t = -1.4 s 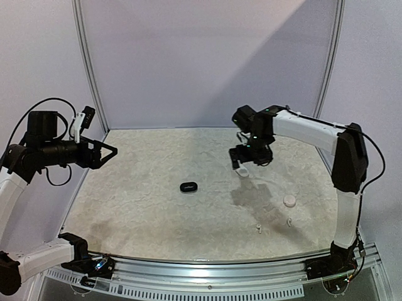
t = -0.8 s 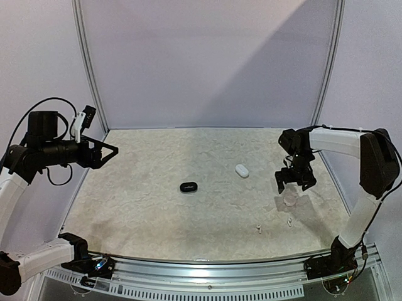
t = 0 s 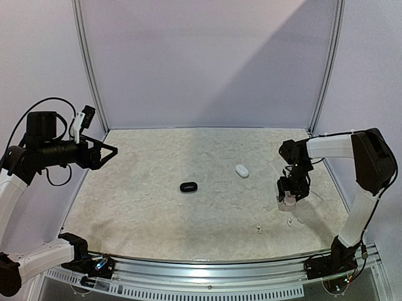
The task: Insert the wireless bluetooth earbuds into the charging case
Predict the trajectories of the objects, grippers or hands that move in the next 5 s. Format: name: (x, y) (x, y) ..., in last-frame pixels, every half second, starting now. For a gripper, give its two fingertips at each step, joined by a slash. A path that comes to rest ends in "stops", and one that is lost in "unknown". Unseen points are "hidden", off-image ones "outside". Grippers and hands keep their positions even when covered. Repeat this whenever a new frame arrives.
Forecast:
pink round charging case: (290, 201) (252, 180) (215, 158) (180, 142) (154, 150) (138, 155) hidden hidden (140, 163) stops
robot's left gripper: (102, 144)/(117, 150) (102, 144)/(118, 150) (105, 145)/(119, 148) (118, 145)/(129, 146) (130, 148)/(138, 151) (136, 151)/(137, 151) (138, 158)/(140, 158) (135, 158)/(137, 160) (136, 163)/(136, 166) (136, 165)/(135, 168) (131, 168)/(131, 186)
robot's right gripper: (281, 200)/(296, 200) (283, 201)/(295, 201) (264, 187)/(275, 184) (158, 147)/(168, 133) (135, 158)/(141, 142) (134, 164)/(140, 147) (136, 163)/(142, 146) (144, 169)/(154, 143) (147, 170)/(150, 154) (145, 169)/(146, 166) (147, 167)/(148, 163)

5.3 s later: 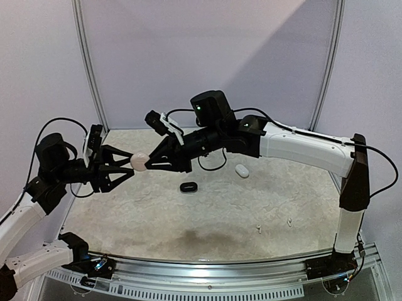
pink round charging case: (139, 161) (139, 159) (139, 157) (140, 155) (140, 155) (140, 160) (139, 168) (142, 171) stops
robot's left gripper: (134, 157)/(133, 172) (138, 157)/(137, 169) (139, 160)/(138, 166) (140, 159)/(139, 163) (140, 157)/(139, 161) (140, 162)/(139, 168) (138, 172)/(138, 179) stops
robot's right gripper: (147, 166)/(148, 162) (147, 164)/(148, 160) (146, 162)/(147, 157) (146, 161)/(147, 157) (146, 159)/(147, 155) (144, 163)/(147, 149) (143, 161)/(147, 148) (144, 154)/(148, 141) (230, 138)/(244, 137) (284, 207)/(298, 205) (287, 218)/(296, 217)

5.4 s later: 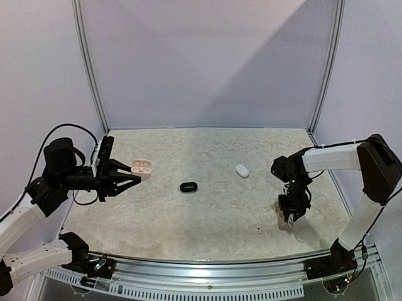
pink round charging case: (141, 170) (141, 170) (140, 167) (141, 166) (142, 164) (142, 163) (142, 162) (143, 161) stops
white earbud: (290, 222) (289, 222) (289, 222) (282, 209) (275, 195) hidden hidden hidden hidden hidden hidden
robot's left gripper: (140, 174)/(140, 179) (140, 174)/(140, 179) (139, 171)/(139, 177) (137, 169)/(138, 175) (141, 168)/(141, 174) (138, 152)/(139, 157) (134, 141)/(137, 145) (134, 138)/(136, 143) (132, 135)/(135, 140) stops
robot's right gripper: (286, 220)/(294, 220) (286, 220)/(290, 220) (286, 221)/(289, 221) (286, 220)/(289, 220) (275, 199)/(278, 200) (201, 115)/(205, 116) (139, 119)/(142, 118) (136, 109)/(139, 107) (131, 114)/(134, 112) (131, 123)/(133, 122) (132, 128)/(135, 126)

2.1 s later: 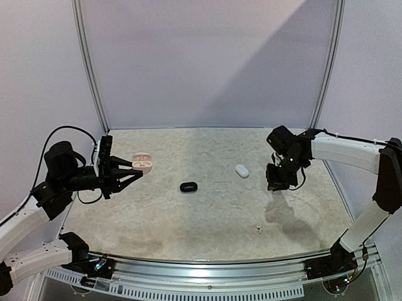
pink round charging case: (142, 164) (142, 163) (142, 162) (143, 161) (143, 160) (143, 160) (143, 159) (144, 158) stops
robot's left gripper: (141, 168)/(142, 173) (136, 145)/(138, 150) (134, 140)/(136, 145) (133, 137)/(136, 142) (132, 135)/(135, 140) (132, 134)/(134, 139) (132, 135)/(134, 140) (132, 135)/(135, 141) (133, 136)/(135, 141) (134, 138)/(136, 143) (143, 153)/(143, 159)
robot's right gripper: (268, 189)/(272, 189) (173, 106)/(176, 106) (138, 116)/(141, 114) (135, 109)/(138, 107) (130, 116)/(133, 114) (132, 126)/(134, 125) (133, 127)/(135, 126) (134, 127)/(139, 124) (135, 127)/(141, 124) (137, 128)/(145, 123) (152, 140)/(157, 130)

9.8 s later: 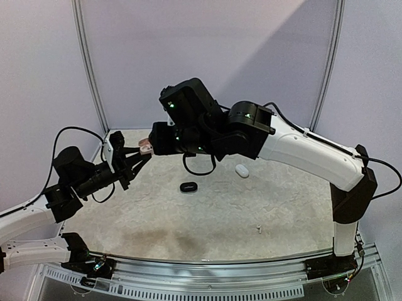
pink round charging case: (147, 147) (147, 148) (147, 148) (146, 148) (145, 151) (147, 156) (151, 163) (153, 169) (155, 173) (156, 176) (156, 176)
white earbud: hidden hidden hidden hidden (143, 153) (144, 157) (147, 165) (149, 170) (150, 175) (151, 177) (151, 179)
robot's left gripper: (147, 149)/(150, 154) (147, 151)/(150, 156) (146, 150)/(150, 155) (146, 150)/(149, 155) (145, 153)/(148, 158) (146, 157)/(148, 163) (148, 163)/(150, 169) (154, 174)/(155, 180) (155, 176)/(155, 183) stops
robot's right gripper: (150, 139)/(162, 138) (146, 146)/(157, 145) (147, 146)/(154, 145) (148, 145)/(152, 145) (146, 146)/(150, 145) (146, 148)/(149, 147) (144, 148)/(147, 146) (143, 162)/(145, 159) (146, 167)/(147, 164) (148, 173)/(149, 170) (150, 174)/(151, 171)

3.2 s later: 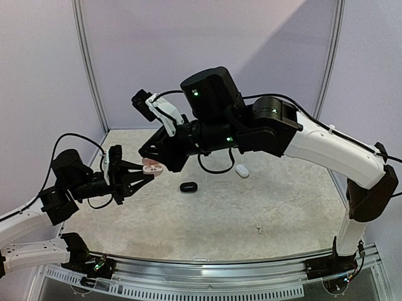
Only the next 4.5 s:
pink round charging case: (153, 167) (154, 171) (156, 175) (156, 176) (156, 177) (155, 177) (154, 169) (152, 165) stops
white earbud: (149, 168) (150, 172) (151, 176) (151, 178) (151, 179) hidden (150, 166) (148, 165) stops
robot's left gripper: (152, 170)/(153, 176) (154, 175)/(155, 182) (155, 177)/(155, 184) (155, 177)/(155, 184) (155, 179)/(155, 186) (155, 178)/(155, 185) (154, 173)/(155, 179) (151, 168)/(152, 173) stops
robot's right gripper: (140, 153)/(143, 151) (145, 166)/(147, 163) (148, 171)/(149, 167) (148, 174)/(149, 170) (150, 176)/(151, 173) (149, 183)/(152, 172) (141, 147)/(148, 134) (247, 153)/(258, 153) (253, 215)/(268, 212) (254, 226)/(264, 223)

